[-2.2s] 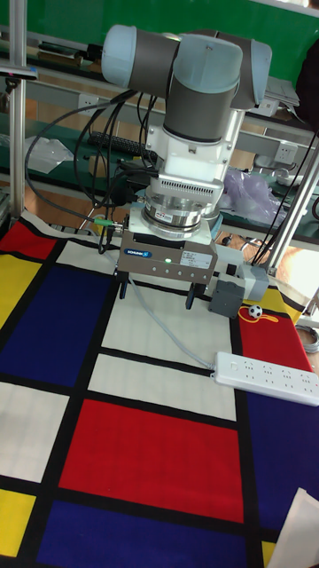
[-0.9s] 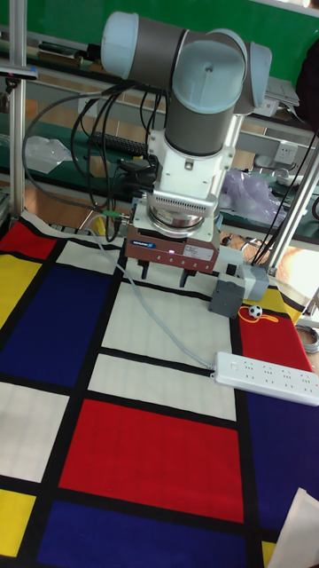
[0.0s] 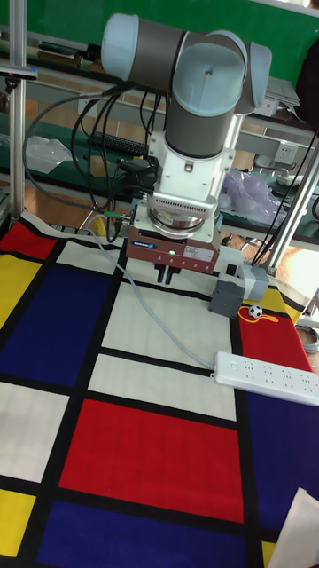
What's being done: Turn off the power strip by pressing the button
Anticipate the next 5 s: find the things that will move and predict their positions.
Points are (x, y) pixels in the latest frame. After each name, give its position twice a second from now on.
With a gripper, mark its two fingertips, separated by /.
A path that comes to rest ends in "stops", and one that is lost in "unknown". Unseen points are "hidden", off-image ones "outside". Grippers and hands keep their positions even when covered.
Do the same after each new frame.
two-finger robot gripper: (160, 282)/(167, 283) (166, 285)/(173, 286) (173, 289)/(179, 291) (178, 293)/(184, 294) (172, 292)/(194, 295) (166, 292)/(201, 296) (164, 293)/(200, 296) (163, 293)/(199, 296) (161, 293)/(196, 295) (158, 293)/(194, 295) (164, 301)/(202, 305)

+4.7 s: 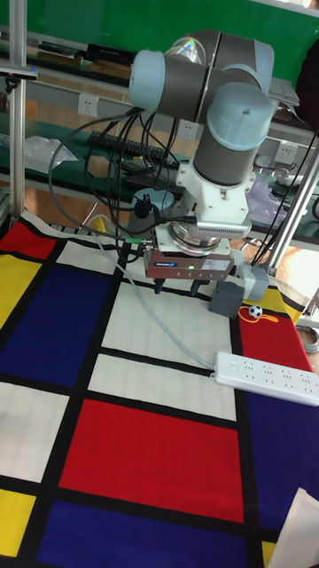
two-finger robot gripper: (157, 292)/(193, 295) (169, 307)/(209, 312) (182, 321)/(224, 329) (194, 335)/(240, 346) (196, 341)/(242, 352) (198, 346)/(243, 358) (200, 349)/(246, 357) (201, 351)/(246, 355) (200, 353)/(245, 352) (206, 353)/(250, 349) (215, 353)/(259, 346)

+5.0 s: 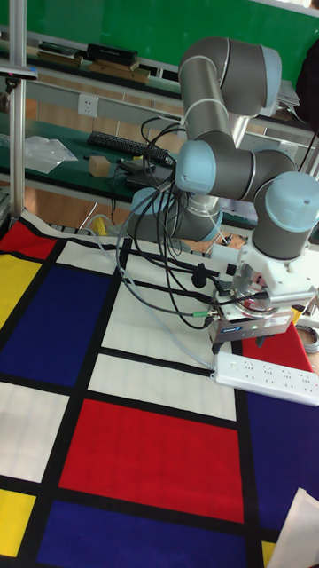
two-finger robot gripper: (215, 353)/(259, 346) (214, 352)/(256, 344) (213, 352)/(253, 342) (206, 348)/(245, 341) (194, 341)/(235, 340) (186, 336)/(228, 340) (193, 343)/(236, 345) (200, 350)/(244, 349) (245, 352)/(281, 333) (240, 342)/(277, 326) (214, 326)/(256, 321)

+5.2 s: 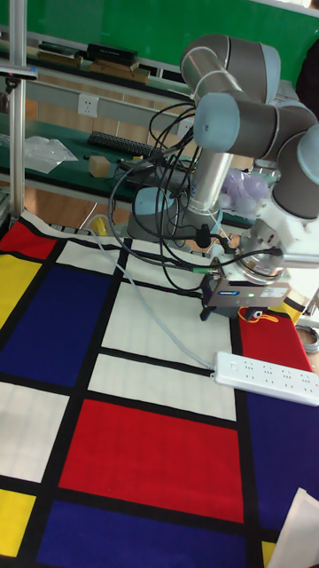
two-finger robot gripper: (203, 319)/(248, 319) (192, 325)/(236, 328) (177, 332)/(220, 339) (179, 334)/(222, 340) (180, 336)/(223, 342) (181, 337)/(225, 343) (201, 311)/(247, 312) (220, 285)/(269, 282) (264, 287)/(297, 269) (293, 292)/(313, 264) (297, 301)/(311, 271)

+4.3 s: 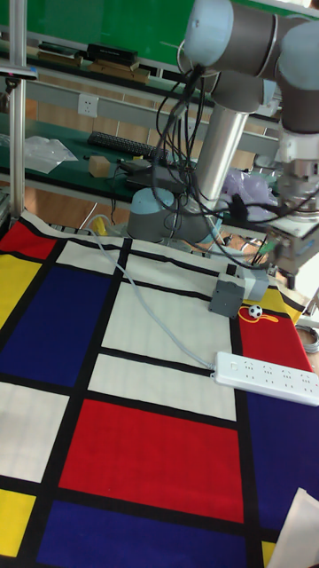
two-finger robot gripper: (291, 288)/(314, 262) (295, 297)/(312, 268) (299, 306)/(310, 275) (247, 306)/(284, 290) (220, 309)/(266, 303) (205, 316)/(250, 318) (189, 323)/(234, 332) (193, 329)/(238, 334) (197, 336)/(242, 336) (196, 337)/(240, 337) (200, 340)/(243, 336)

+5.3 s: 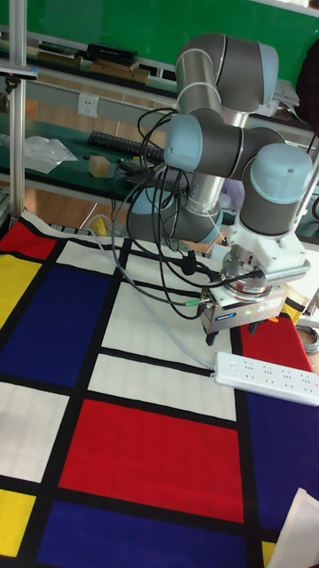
two-finger robot gripper: (210, 344)/(251, 334) (197, 336)/(239, 333) (183, 328)/(227, 332) (184, 320)/(228, 326) (185, 316)/(229, 322) (186, 321)/(230, 322) (179, 316)/(223, 319) (170, 310)/(214, 315) (170, 312)/(214, 316) (169, 313)/(214, 317) (168, 314)/(214, 318)

